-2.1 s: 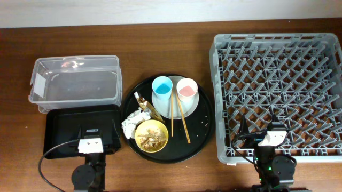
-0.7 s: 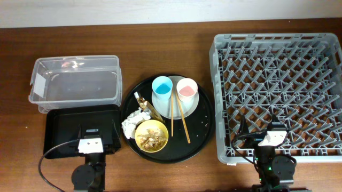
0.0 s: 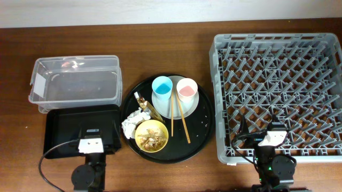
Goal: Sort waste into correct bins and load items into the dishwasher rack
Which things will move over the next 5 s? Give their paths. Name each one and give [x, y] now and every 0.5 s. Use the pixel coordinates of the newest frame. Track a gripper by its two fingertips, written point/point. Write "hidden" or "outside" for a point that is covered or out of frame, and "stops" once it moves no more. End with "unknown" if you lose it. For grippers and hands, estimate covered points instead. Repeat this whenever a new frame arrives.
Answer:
robot's left gripper: [83, 122]/[113, 121] [106, 119]/[133, 128] [99, 123]/[129, 130] [121, 115]/[136, 117] [139, 129]/[144, 130] [143, 133]/[148, 134] [160, 128]/[167, 128] [163, 130]/[170, 130] [163, 129]/[168, 129] [164, 130]/[164, 130] [163, 130]/[163, 130]

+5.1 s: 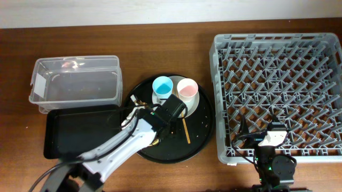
yellow bowl: [148, 131] [138, 129] [125, 125] [109, 123] [94, 122] [86, 118] [87, 116] [83, 119] [79, 119] [82, 116] [117, 117]
food scraps: [148, 134] hidden hidden hidden hidden [83, 129] [87, 134] stops
robot's left gripper: [163, 130]/[163, 130] [160, 129]/[160, 129] [134, 126]/[134, 126] [98, 122]/[98, 122] [81, 123]/[81, 123] [84, 116]/[84, 116] [85, 116]/[85, 116] [71, 118]/[71, 118] [71, 118]/[71, 118] [76, 117]/[76, 117] [122, 112]/[122, 112]

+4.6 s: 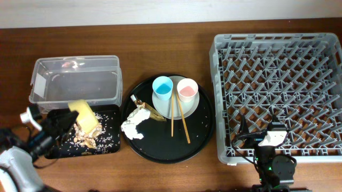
yellow bowl: [83, 116] [125, 117] [156, 135] [153, 135] [153, 135] [156, 137] stops
robot's left gripper: [78, 112]/[78, 112] [131, 115]/[131, 115] [170, 136]/[170, 136] [164, 137]/[164, 137] [165, 137]/[165, 137] [167, 138]/[170, 139] [157, 137]/[164, 139] [121, 124]/[134, 125] [128, 120]/[140, 121] [128, 116]/[140, 117] [133, 118]/[142, 119]

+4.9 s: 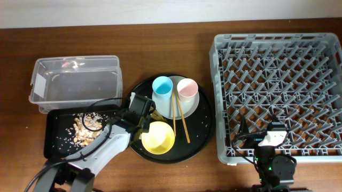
large crumpled white napkin: hidden hidden hidden [81, 78] hidden hidden [88, 91] stops
robot's left gripper: [131, 118]/[143, 119] [137, 118]/[137, 118] [123, 98]/[123, 98] [84, 79]/[84, 79] [72, 84]/[92, 74] [85, 96]/[107, 87] [102, 131]/[122, 125] [118, 136]/[130, 133] [125, 135]/[140, 132] [126, 131]/[140, 128] [125, 129]/[140, 126]

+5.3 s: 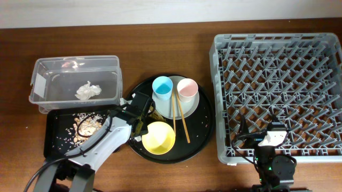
small crumpled white napkin: [133, 132] hidden hidden hidden hidden hidden hidden [70, 90] stops
robot's left gripper: [126, 131]/[138, 128] [131, 130]/[131, 130] [114, 80]/[114, 80] [71, 83]/[71, 82] [63, 85]/[73, 77] [69, 85]/[82, 76] [95, 77]/[111, 68] [136, 99]/[153, 94] [137, 109]/[146, 103] [136, 112]/[149, 103] [138, 113]/[150, 106]

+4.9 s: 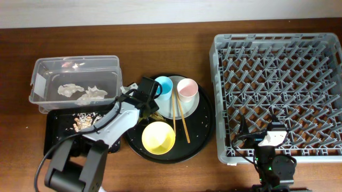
gold foil wrapper: [149, 108] [148, 108] [144, 107] [107, 93] [83, 82] [82, 80] stops
robot's left gripper: [137, 113]/[150, 105] [139, 114]/[150, 107] [143, 109]/[146, 108] [112, 84]/[112, 84] [70, 86]/[83, 68] [100, 94]/[116, 81] [136, 118]/[153, 117] [136, 123]/[154, 123] [136, 129]/[148, 129] [137, 139]/[148, 139] [142, 142]/[145, 142]
robot's right gripper: [244, 116]/[271, 116] [244, 116]/[271, 116] [244, 116]/[271, 116] [244, 116]/[271, 116] [244, 116]/[271, 116] [244, 116]/[271, 116] [244, 116]/[271, 116] [239, 118]/[264, 118] [254, 130]/[282, 132] [237, 129]/[262, 135] [236, 132]/[262, 137]

